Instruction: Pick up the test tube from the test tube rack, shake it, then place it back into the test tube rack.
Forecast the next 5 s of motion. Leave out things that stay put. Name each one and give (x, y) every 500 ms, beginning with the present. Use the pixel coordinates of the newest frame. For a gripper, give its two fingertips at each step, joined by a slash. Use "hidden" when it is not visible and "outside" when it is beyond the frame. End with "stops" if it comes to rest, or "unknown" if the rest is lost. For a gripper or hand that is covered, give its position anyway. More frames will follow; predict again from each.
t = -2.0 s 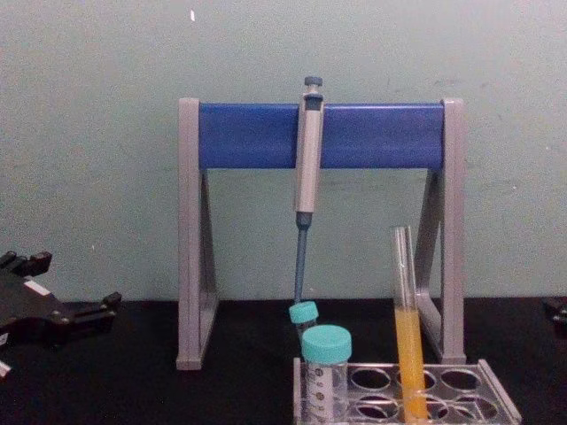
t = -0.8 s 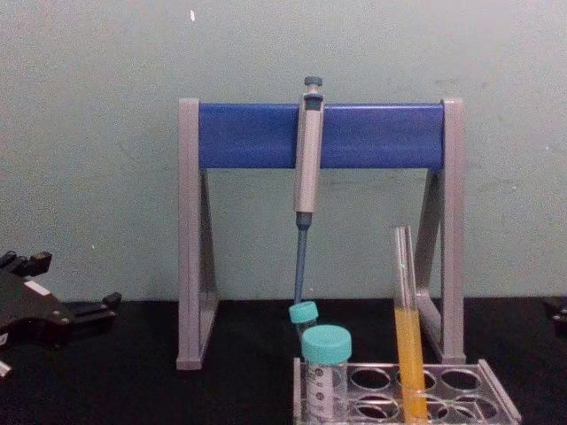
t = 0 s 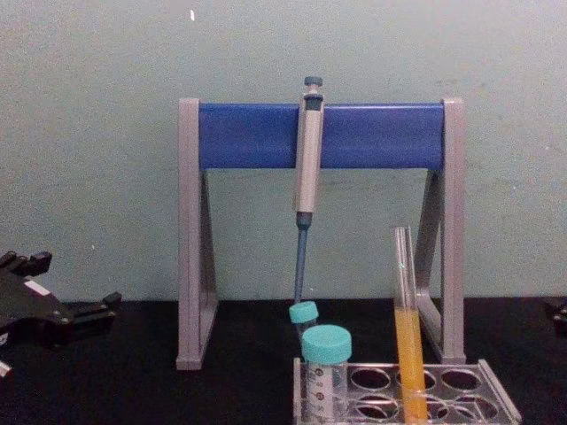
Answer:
robot's right gripper: (552, 305)/outside (552, 305)/outside (552, 305)/outside (531, 299)/outside (479, 302)/(540, 274) (424, 325)/(482, 298) (386, 324)/(443, 298) (370, 318)/(427, 293) (360, 325)/(418, 302) (360, 324)/(418, 301) (371, 319)/(407, 305)

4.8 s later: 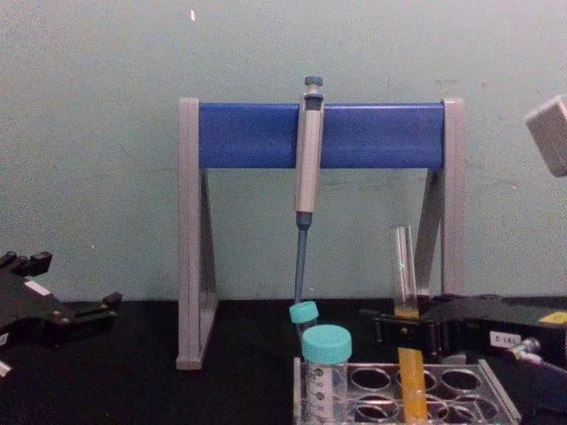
glass test tube with orange liquid: (409, 336) (410, 335) (412, 329) (419, 303) (427, 276) (436, 250) (445, 223) (456, 217) (418, 239) (415, 214) (436, 224)
robot's right gripper: (366, 321)/(412, 303) (381, 316)/(400, 308) (385, 315)/(399, 309) (389, 294)/(403, 289) (403, 256)/(417, 250) (405, 188)/(420, 184) (392, 177)/(407, 173) (435, 200)/(450, 194) (391, 220)/(405, 217) (389, 186)/(404, 183) (414, 191)/(429, 186)

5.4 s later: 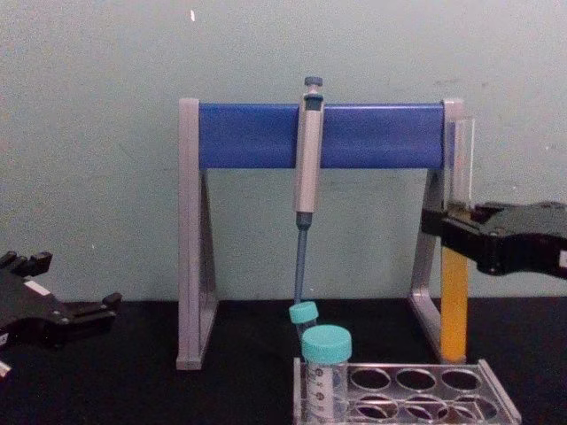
glass test tube with orange liquid: (456, 239) (410, 245) (409, 213) (428, 212) (439, 231) (448, 253) (413, 238) (400, 221) (422, 217) stops
robot's right gripper: (431, 218)/(445, 212) (384, 221)/(398, 216) (381, 186)/(395, 183) (410, 191)/(424, 187) (428, 196)/(442, 192) (437, 227)/(451, 221) (363, 216)/(378, 211) (378, 194)/(392, 190) (405, 195)/(420, 192) stops

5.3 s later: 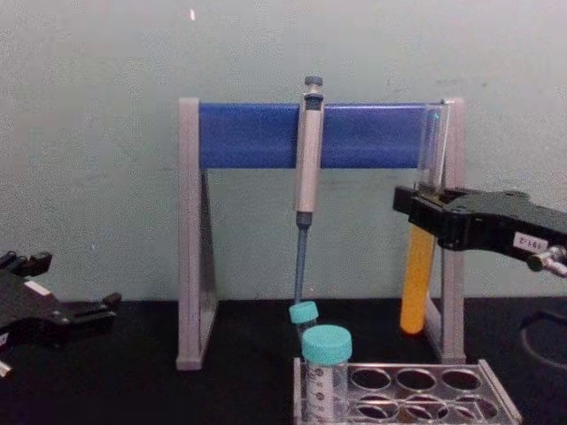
glass test tube with orange liquid: (424, 219) (426, 236) (428, 254) (431, 271) (428, 292) (425, 314) (422, 323) (419, 330) (415, 336) (405, 336) (403, 336)
robot's right gripper: (402, 196)/(417, 192) (401, 206)/(415, 201) (405, 236)/(419, 230) (406, 248)/(420, 243) (402, 271)/(416, 265) (400, 290)/(414, 284) (397, 311)/(411, 305) (397, 319)/(412, 312) (394, 319)/(414, 310) (376, 326)/(427, 302) (372, 329)/(433, 300)

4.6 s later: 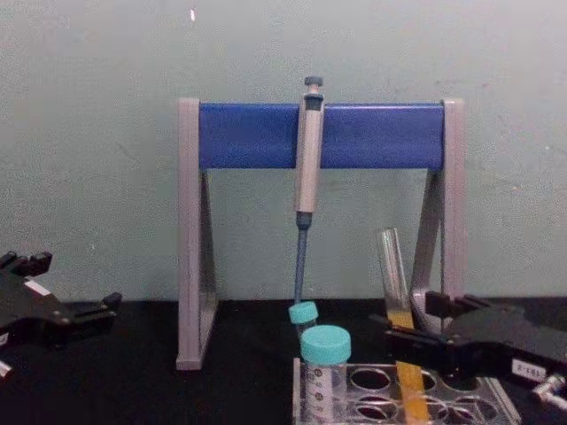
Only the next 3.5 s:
robot's right gripper: (375, 327)/(429, 302) (380, 325)/(440, 296) (473, 321)/(537, 289) (535, 356)/outside (517, 392)/outside stops

